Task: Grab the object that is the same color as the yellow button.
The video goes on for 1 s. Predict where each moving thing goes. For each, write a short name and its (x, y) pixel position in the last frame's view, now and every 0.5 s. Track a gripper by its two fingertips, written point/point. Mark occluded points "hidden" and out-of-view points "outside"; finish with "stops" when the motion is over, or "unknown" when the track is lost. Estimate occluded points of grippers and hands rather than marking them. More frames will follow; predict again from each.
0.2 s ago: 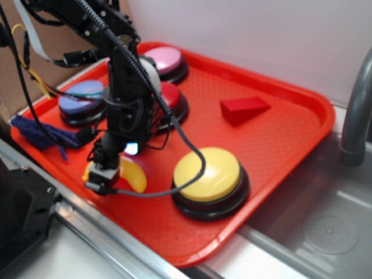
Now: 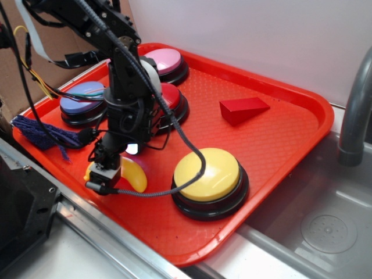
yellow toy banana: (118, 170) (121, 164) (106, 146)
black robot gripper: (110, 176)/(122, 158) (114, 173)/(124, 153) (101, 156)/(111, 135)

